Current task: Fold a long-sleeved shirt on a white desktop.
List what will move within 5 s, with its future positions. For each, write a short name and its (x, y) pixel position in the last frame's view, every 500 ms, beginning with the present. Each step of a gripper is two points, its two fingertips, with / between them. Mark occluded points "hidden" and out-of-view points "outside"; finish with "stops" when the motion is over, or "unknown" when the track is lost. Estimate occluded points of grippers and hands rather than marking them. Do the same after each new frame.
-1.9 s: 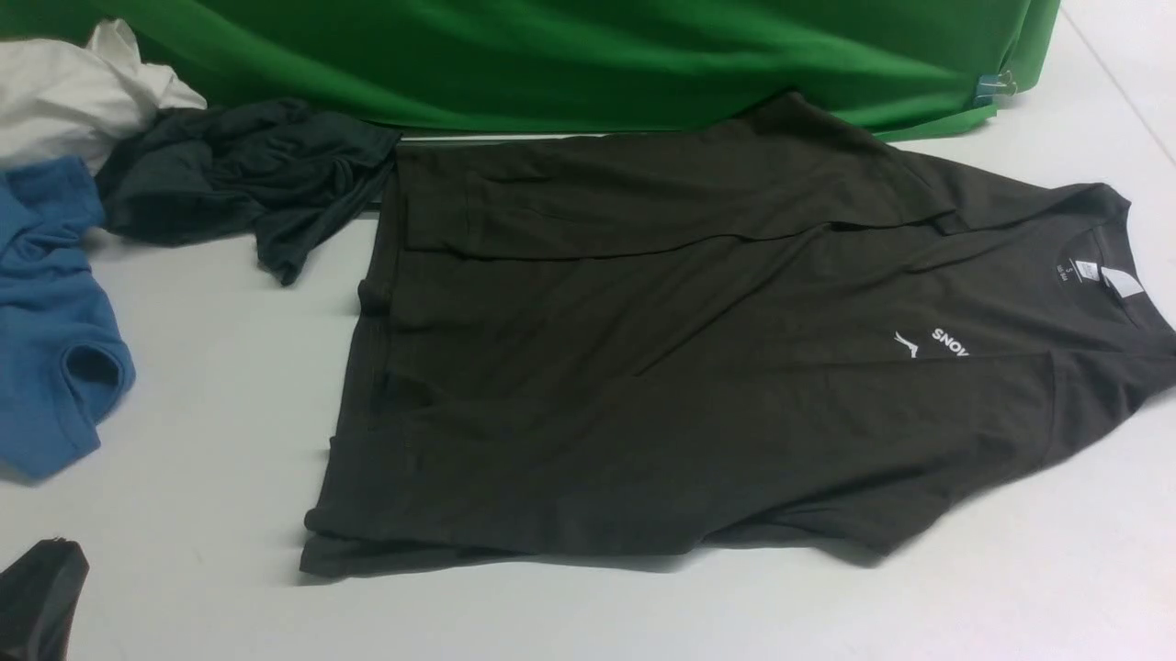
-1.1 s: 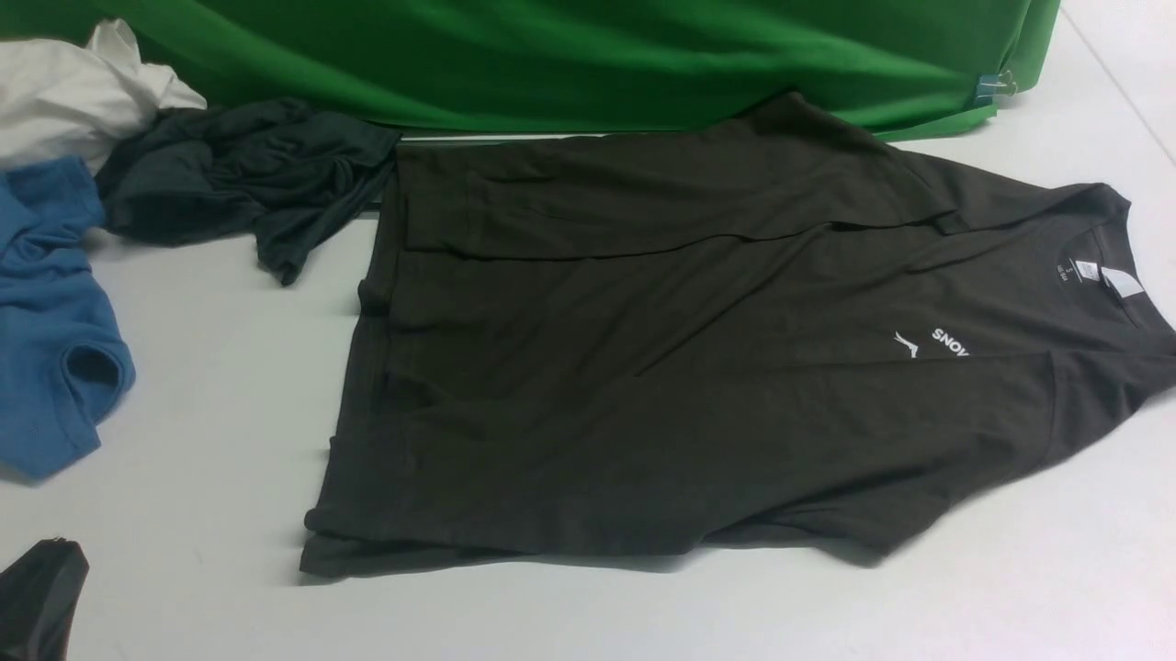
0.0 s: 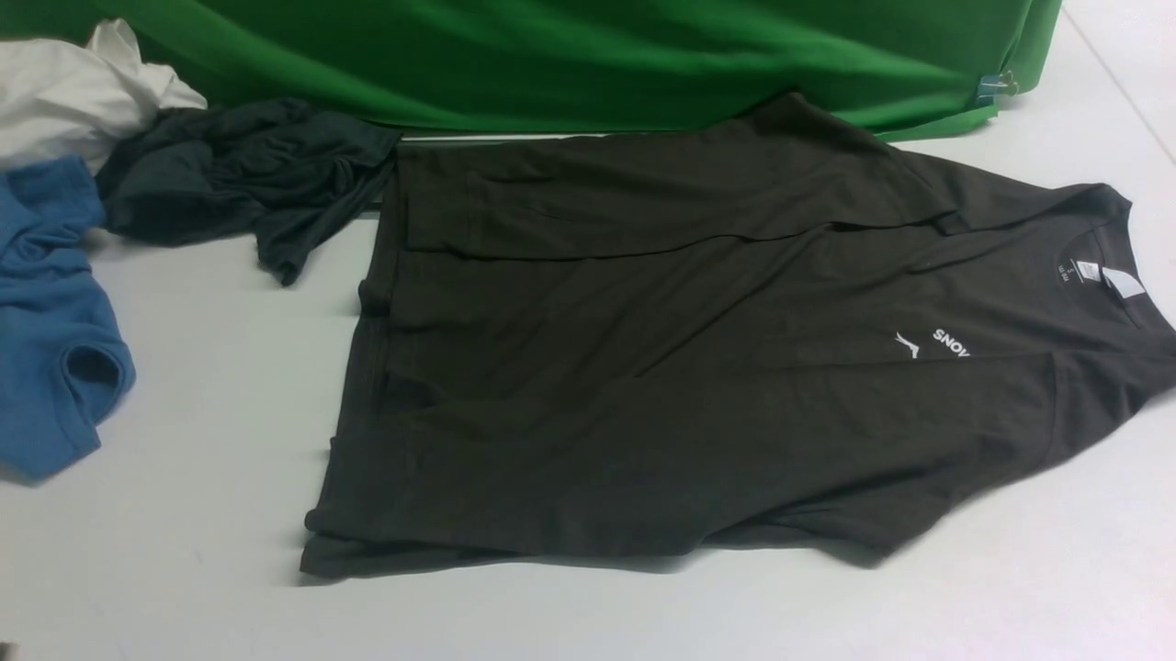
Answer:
robot's left gripper: outside outside outside (219, 323)/(224, 322) (299, 451)/(346, 448) (361, 444)/(387, 441) (365, 439)/(375, 438) (372, 408)/(382, 407) (345, 416)/(397, 412) (342, 410)/(420, 400) (370, 420)/(376, 420)
robot's right gripper: outside outside outside (1120, 317)/(1164, 310) (1120, 304)/(1163, 298) (1120, 305)/(1163, 298) (1120, 305)/(1163, 298) (1120, 305)/(1163, 298) (1120, 303)/(1163, 296) (1121, 287)/(1164, 280) (1121, 285)/(1164, 279)

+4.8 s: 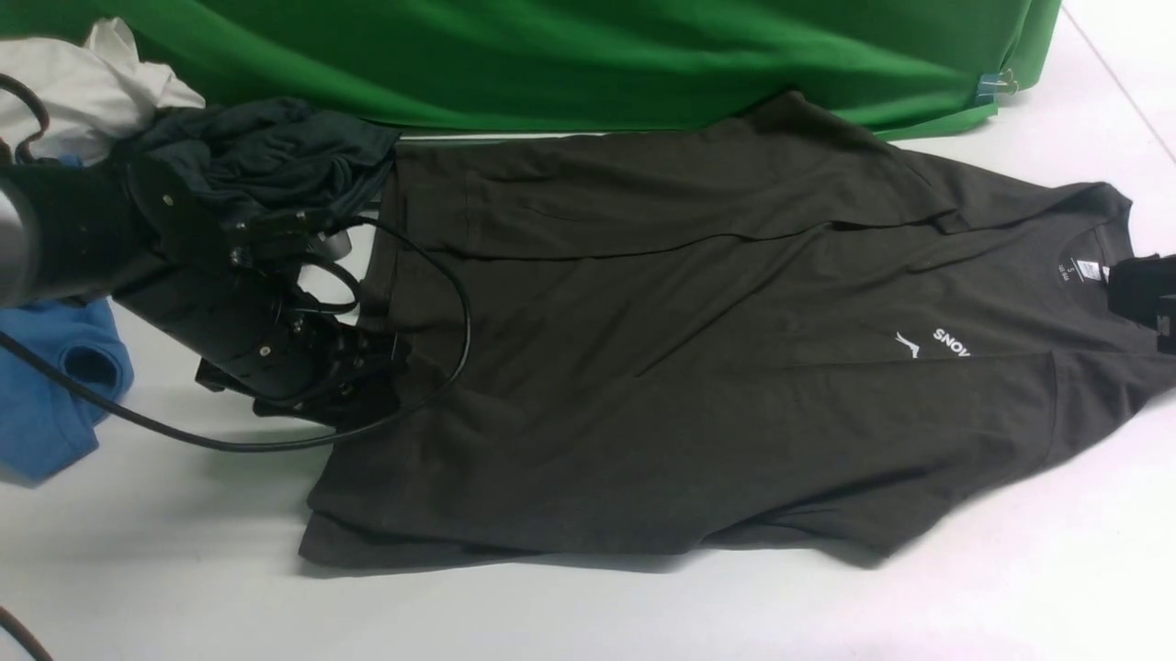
robot's left gripper: (352, 414)/(395, 411) (370, 414)/(375, 414) (368, 202)/(374, 202) (370, 310)/(385, 308) (324, 286)/(402, 281) (324, 270)/(405, 260) (342, 179)/(411, 151) (402, 221)/(461, 195) (398, 229)/(455, 203) (407, 235)/(463, 213) (417, 232)/(450, 222)
robot's right gripper: (1121, 285)/(1164, 279) (1121, 284)/(1164, 277) (1121, 282)/(1164, 274) (1121, 279)/(1165, 271) (1103, 221)/(1146, 213) (1052, 230)/(1093, 222) (1017, 252)/(1056, 245) (1013, 246)/(1053, 241) stops

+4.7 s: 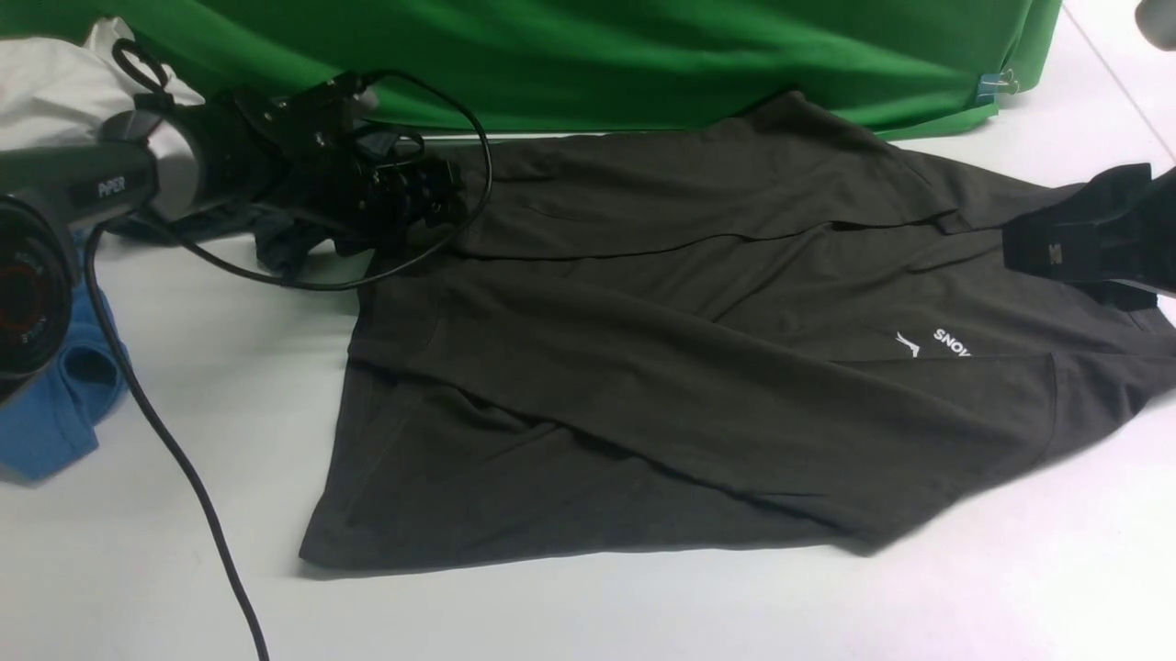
robot's left gripper: (408, 235)/(463, 217) (425, 229)/(431, 227) (425, 174)/(429, 173) (402, 178)/(406, 177) (382, 255)/(387, 254) (290, 271)/(365, 264) (253, 524)/(355, 498) (333, 547)/(385, 531) (350, 546)/(357, 544) (329, 535)/(335, 534) (251, 626)/(258, 624)
robot's right gripper: (1013, 242)/(1052, 236) (1013, 243)/(1052, 237) (1013, 243)/(1052, 237) (1013, 250)/(1052, 242) (1015, 250)/(1054, 240) (983, 286)/(1021, 275) (949, 340)/(1009, 316) (927, 419)/(974, 356) (877, 564)/(900, 483) (897, 541)/(900, 535) (991, 550)/(994, 545)

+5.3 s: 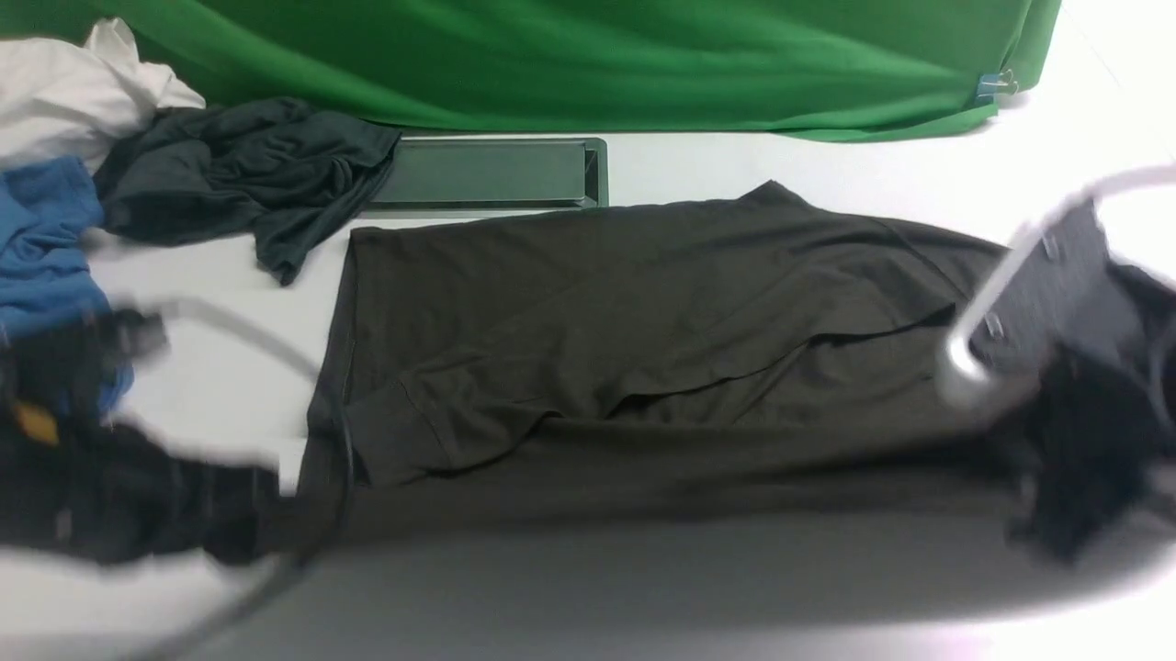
black long-sleeved shirt: (717, 369) (723, 345) (717, 323) (716, 323) (712, 325) (709, 327) (708, 329) (740, 327) (849, 298) (900, 347) (900, 347)
robot's left gripper: (231, 559)/(239, 557) (304, 212)/(310, 211) (344, 216)/(387, 208) (252, 307)/(346, 287) (339, 397)/(413, 356) (340, 382)/(346, 379) (239, 335)/(243, 333) (364, 132)/(367, 130) (1105, 175)/(1114, 174) (1111, 266)/outside (666, 258)/(753, 259)
robot's right gripper: (995, 466)/(999, 461) (904, 210)/(907, 206) (820, 209)/(861, 183) (954, 62)/(1046, 62) (965, 317)/(1053, 322) (1016, 336)/(1030, 337) (1071, 269)/(1074, 269) (1107, 227)/(1111, 227) outside outside outside

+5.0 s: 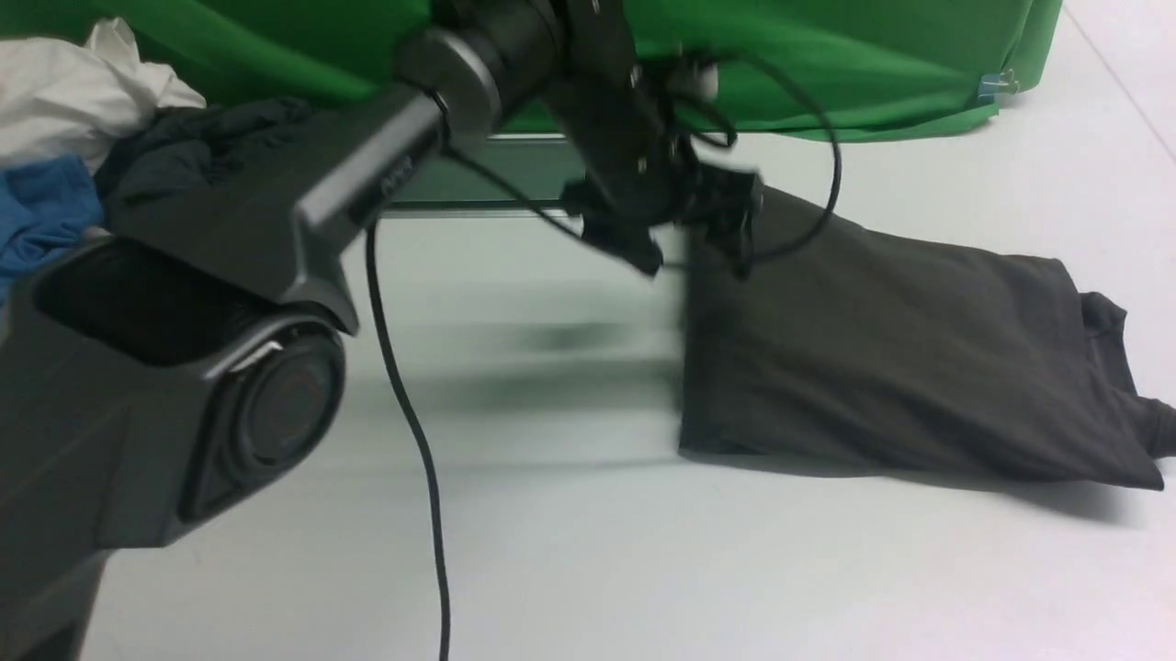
black long-sleeved shirt: (900, 347) (900, 347) (781, 333) (648, 335) (575, 345) stops
robot's left gripper: (665, 266)/(751, 268) (704, 331)/(760, 329) (635, 312)/(646, 312) (422, 350)/(433, 350) (357, 329)/(434, 329) (307, 222)/(414, 217) (204, 459)/(248, 462) (68, 573)/(71, 574) outside (69, 568)/(73, 569) (98, 568)/(102, 568)
robot's right gripper: outside outside outside (1145, 201)/outside (1111, 243)/(1114, 242) outside outside outside outside outside outside

